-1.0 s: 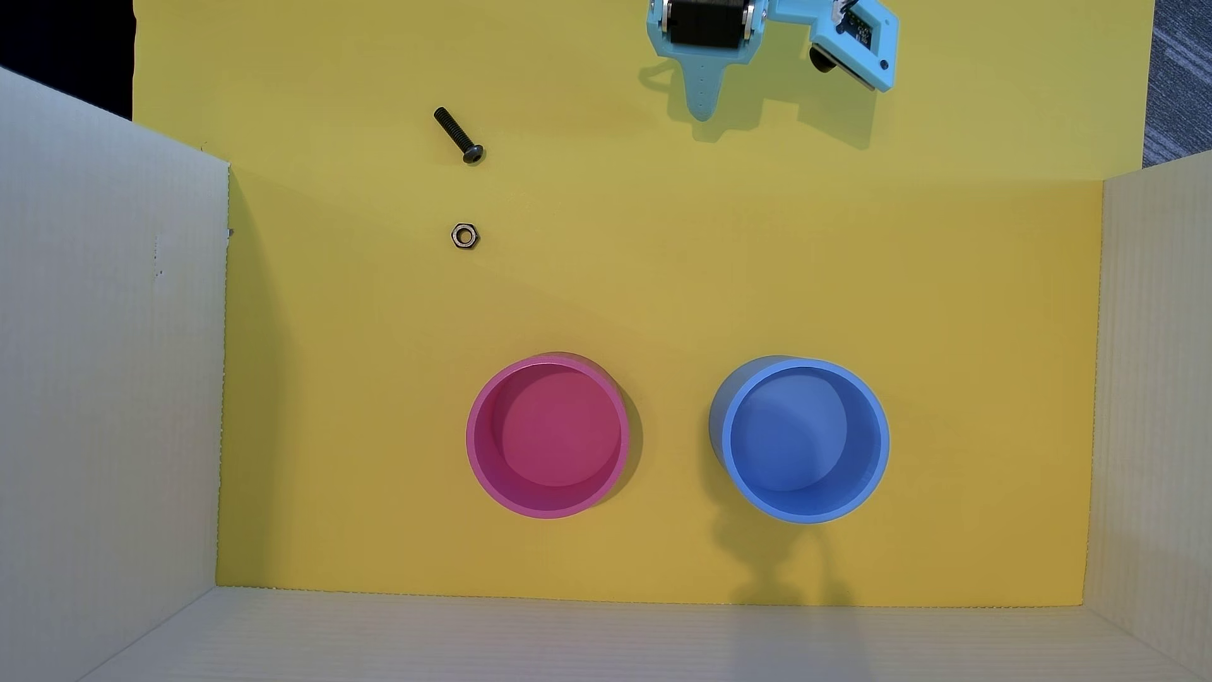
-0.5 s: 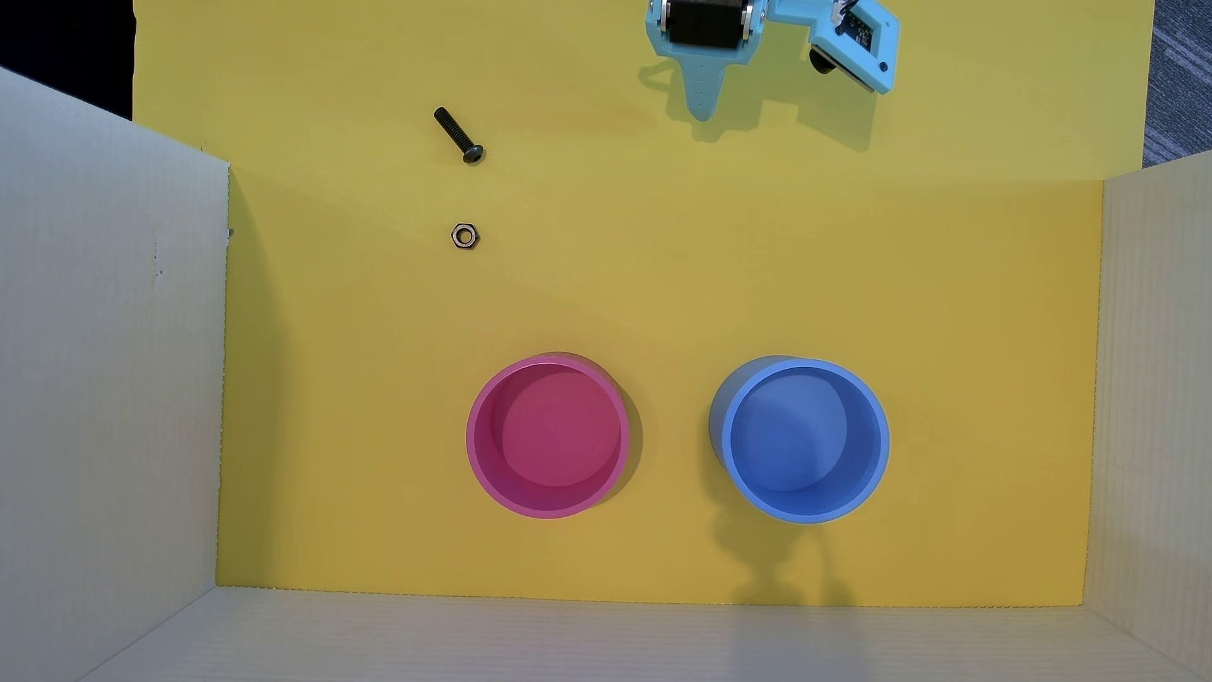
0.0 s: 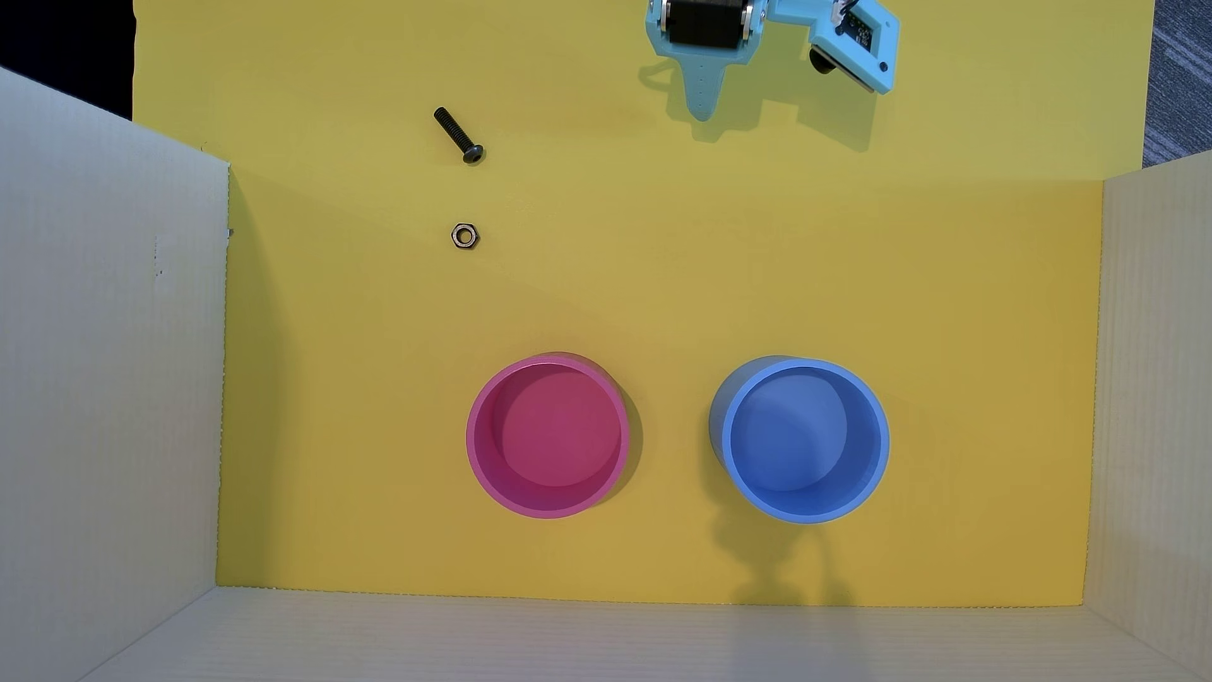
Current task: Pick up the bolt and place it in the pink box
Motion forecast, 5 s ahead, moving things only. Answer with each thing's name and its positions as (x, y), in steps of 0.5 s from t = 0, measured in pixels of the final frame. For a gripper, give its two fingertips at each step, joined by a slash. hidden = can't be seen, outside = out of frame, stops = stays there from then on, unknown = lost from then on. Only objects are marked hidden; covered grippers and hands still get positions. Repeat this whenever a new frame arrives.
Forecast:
black bolt: (458, 134) (458, 134) (458, 134) (458, 134) (458, 134) (458, 134) (458, 134) (458, 134) (458, 135) (443, 153) (396, 210)
gripper: (696, 104)/(696, 105) (696, 104)/(696, 105) (674, 121)/(673, 122) (483, 87)/(482, 87) (468, 56)/(455, 66) (478, 39)/(445, 74) (485, 76)/(453, 120) (478, 102)/(445, 145) (476, 114)/(465, 128) (449, 142)/(446, 145) (410, 225)/(407, 229)

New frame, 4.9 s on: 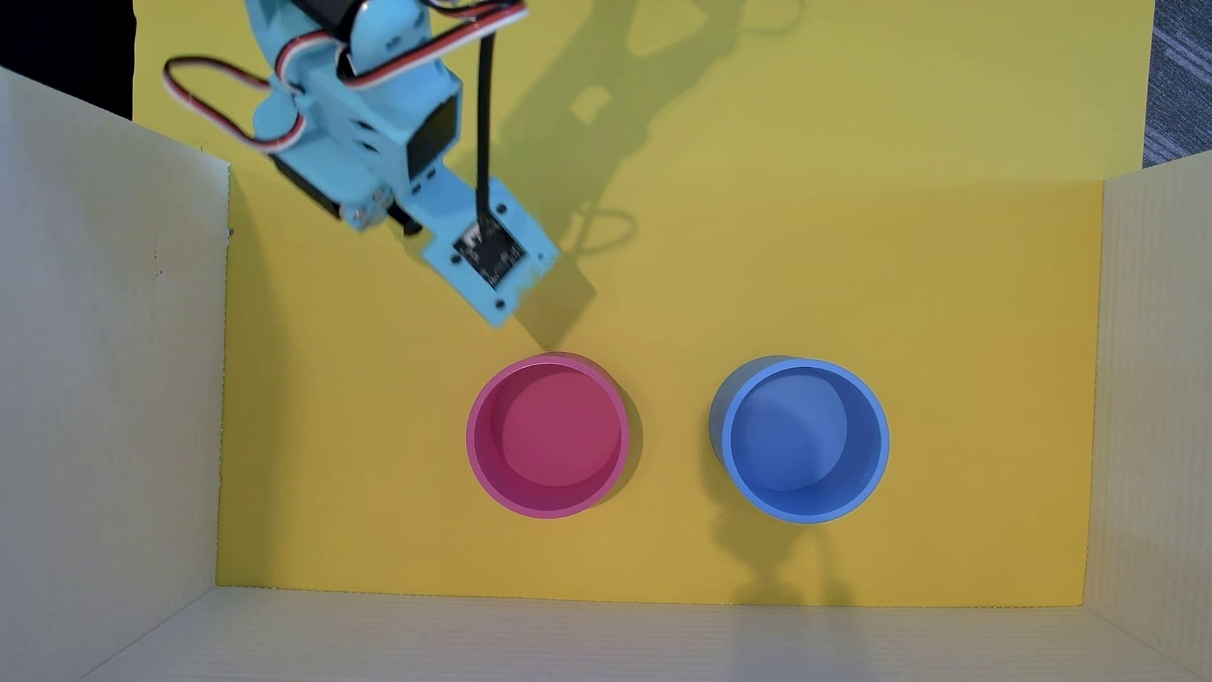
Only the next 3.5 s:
black bolt: (396, 210) hidden hidden hidden hidden (525, 434) stops
gripper: (404, 201)/(401, 206) (477, 320)/(475, 325) (517, 410)/(515, 415) (553, 433)/(552, 439) (572, 406)/(571, 409) (633, 302)/(633, 303) (698, 197)/(698, 198) (701, 154)/(701, 155)

